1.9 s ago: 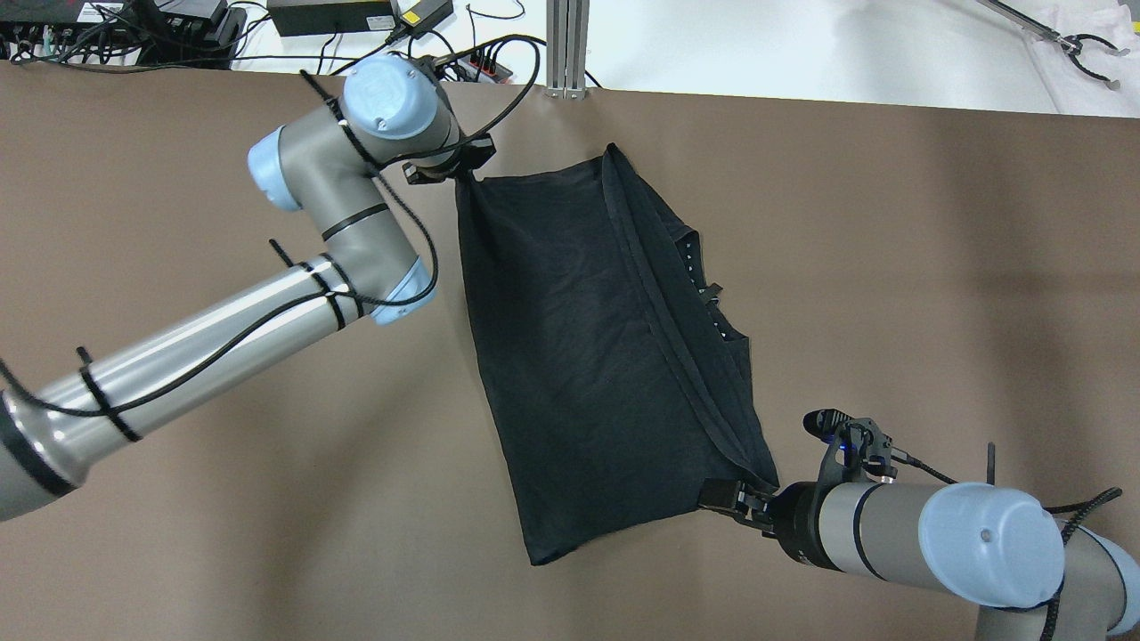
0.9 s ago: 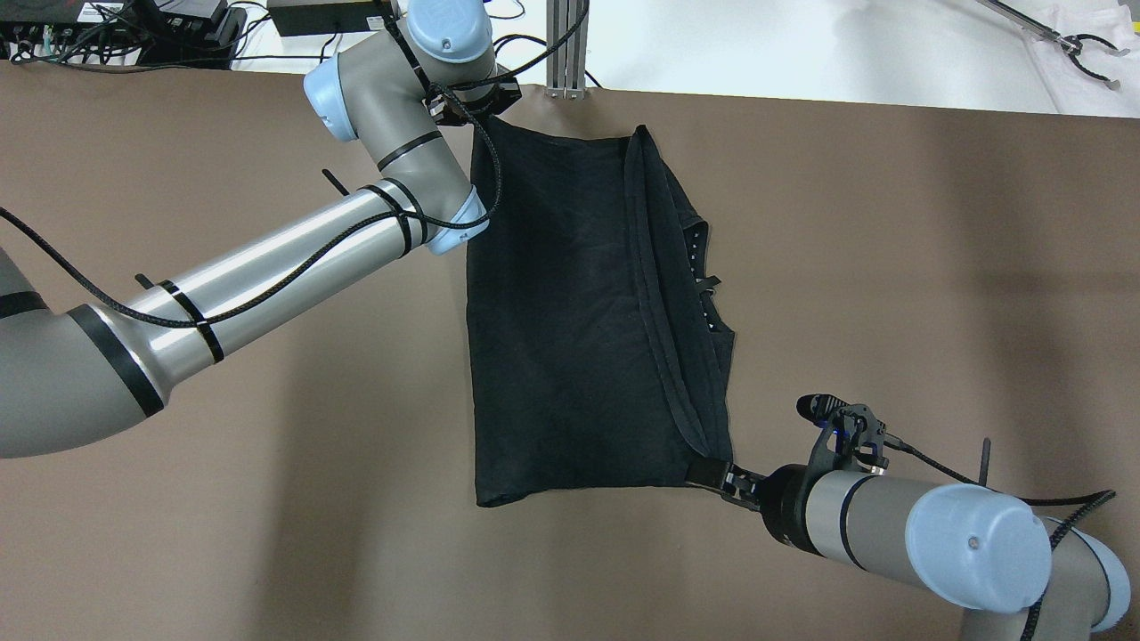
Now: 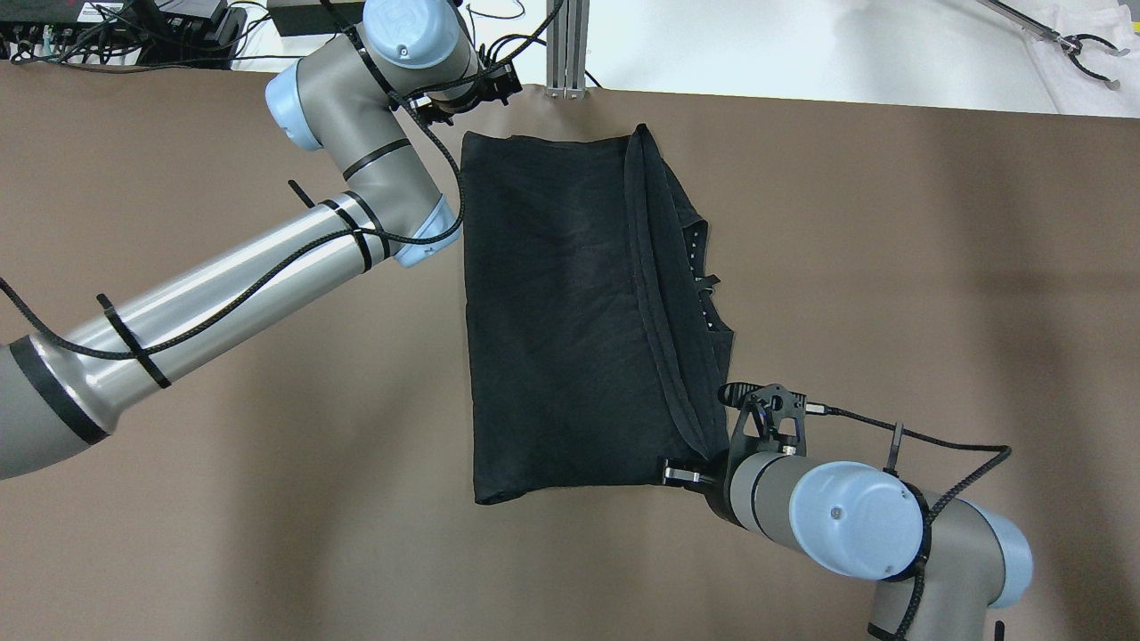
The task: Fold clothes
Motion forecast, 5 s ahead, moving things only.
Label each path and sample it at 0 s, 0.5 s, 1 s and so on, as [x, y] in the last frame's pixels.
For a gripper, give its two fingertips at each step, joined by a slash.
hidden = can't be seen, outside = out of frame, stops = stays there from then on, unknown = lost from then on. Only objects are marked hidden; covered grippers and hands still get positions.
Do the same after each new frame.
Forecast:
black T-shirt: [588, 317] [588, 317] [588, 317] [588, 317] [592, 320] [597, 325] [603, 331] [621, 362] [641, 398] [647, 408] [647, 408]
robot's left gripper: [454, 119]/[504, 100] [428, 135]/[477, 116] [414, 147]/[463, 126] [418, 151]/[466, 129] [419, 151]/[467, 129] [419, 152]/[466, 130] [420, 152]/[467, 128] [422, 152]/[469, 127] [425, 151]/[472, 126] [428, 153]/[476, 128] [434, 160]/[481, 134]
robot's right gripper: [666, 467]/[712, 477] [669, 450]/[691, 440] [677, 445]/[704, 425] [689, 449]/[716, 429] [694, 445]/[709, 434] [706, 437]/[706, 437] [782, 472]/[782, 472] [789, 569]/[790, 569] [774, 582]/[807, 573] [743, 448]/[808, 424] [733, 371]/[791, 349]

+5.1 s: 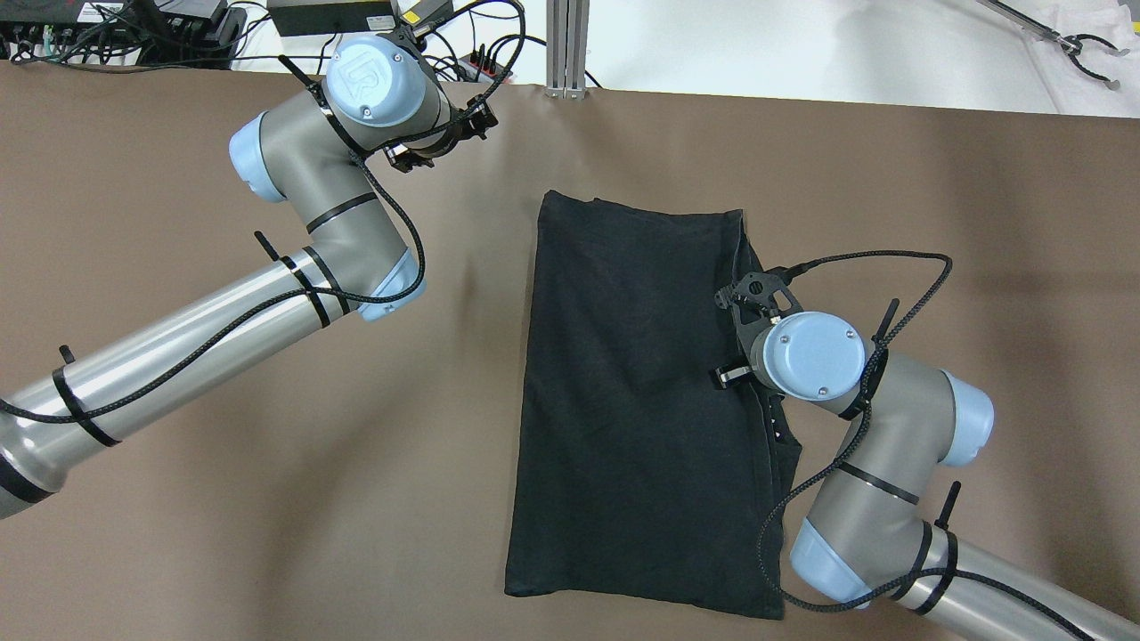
robot's left gripper: [434, 160]/[482, 134] [434, 160]/[482, 134] [440, 163]/[488, 136] [446, 165]/[495, 138] [452, 168]/[502, 142] [459, 175]/[508, 149] [465, 188]/[515, 162] [466, 189]/[516, 163] [466, 189]/[516, 162] [465, 190]/[515, 163] [471, 233]/[520, 204]
robot's right gripper: [737, 367]/[794, 345] [770, 364]/[825, 338] [744, 393]/[808, 383] [746, 468]/[807, 492] [734, 524]/[780, 550] [729, 557]/[771, 583] [731, 562]/[770, 586] [739, 566]/[768, 585] [741, 570]/[764, 584] [748, 576]/[749, 577] [739, 573]/[740, 574]

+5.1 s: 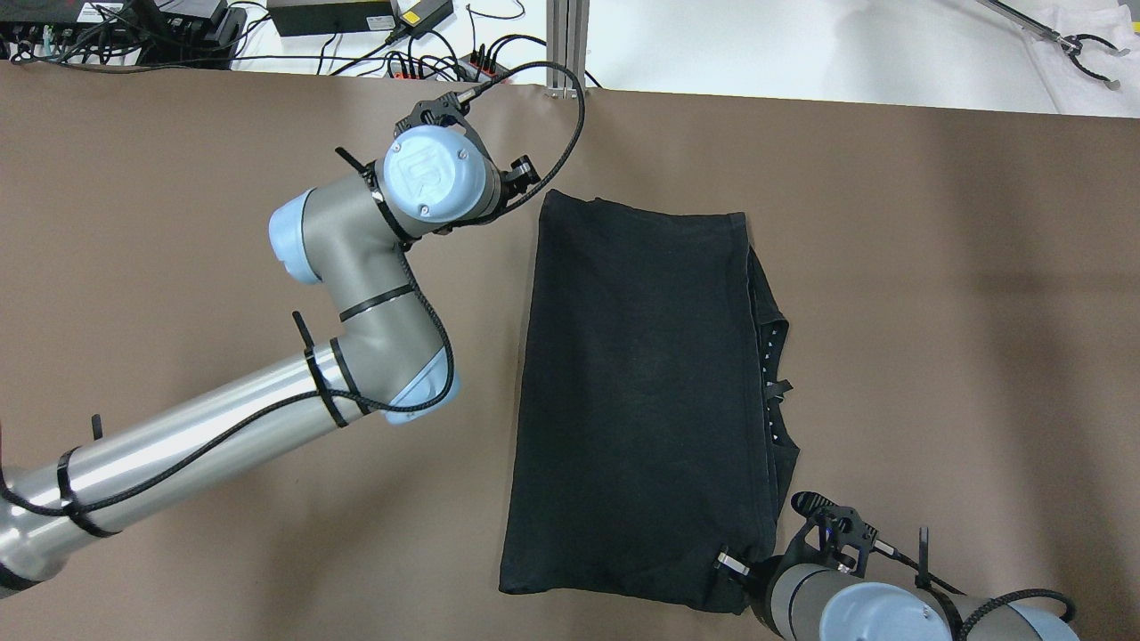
black T-shirt: [645, 406] [645, 406] [645, 406] [645, 406] [645, 406] [645, 406] [645, 406] [645, 406] [645, 410] [634, 404] [631, 379]
robot's left gripper: [468, 253]/[517, 224] [461, 400]/[511, 367] [474, 528]/[518, 500] [473, 600]/[514, 574] [480, 611]/[516, 589] [480, 595]/[514, 573] [488, 593]/[517, 574] [512, 581]/[516, 578] [522, 576]/[527, 573] [514, 536]/[518, 532] [511, 344]/[515, 340]
robot's right gripper: [738, 573]/[740, 574] [737, 574]/[738, 575] [734, 575]/[735, 576] [733, 575]/[734, 576] [734, 574]/[735, 575] [734, 574]/[735, 574] [733, 573]/[734, 574] [734, 573]/[735, 574] [735, 576]/[737, 577] [740, 533]/[741, 534] [715, 367]/[717, 368]

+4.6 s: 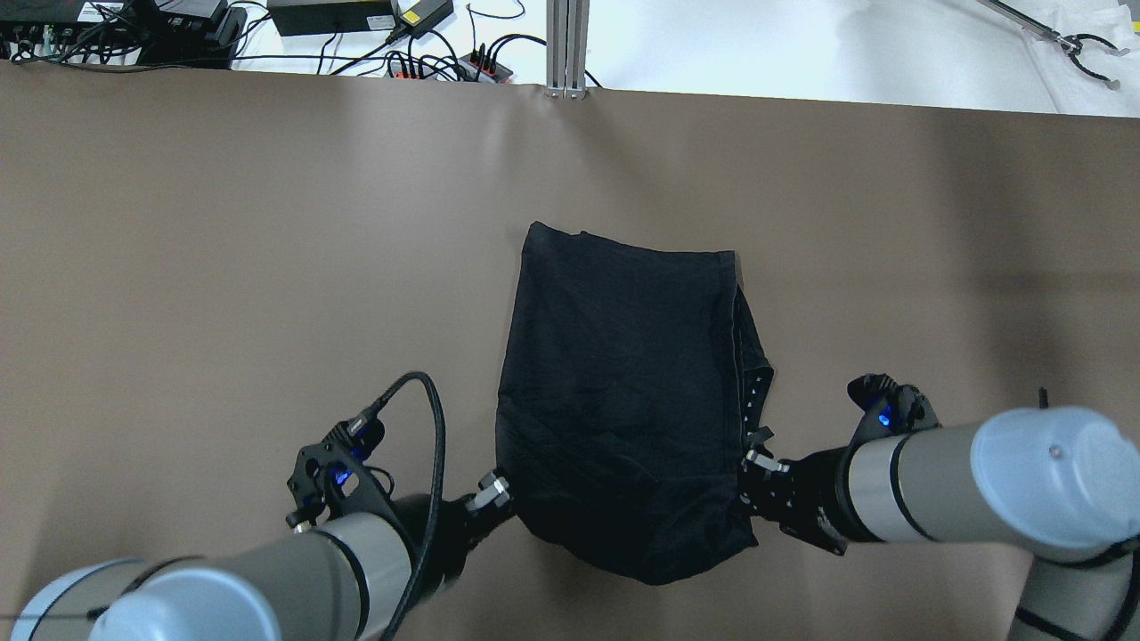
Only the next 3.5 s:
black T-shirt: [631, 402] [632, 372] [632, 343] [629, 320] [627, 308] stops
robot's left gripper: [513, 499]/[518, 495] [515, 312]/[518, 307] [528, 211]/[531, 207] [511, 178]/[533, 151] [491, 178]/[537, 139] [339, 148]/[405, 150] [38, 90]/[119, 126] outside
robot's right gripper: [737, 503]/[738, 504] [718, 344]/[719, 345] [722, 276]/[723, 277] [725, 179]/[747, 193] [747, 159]/[800, 180] [862, 174]/[920, 167] [1025, 155]/[1093, 131] outside

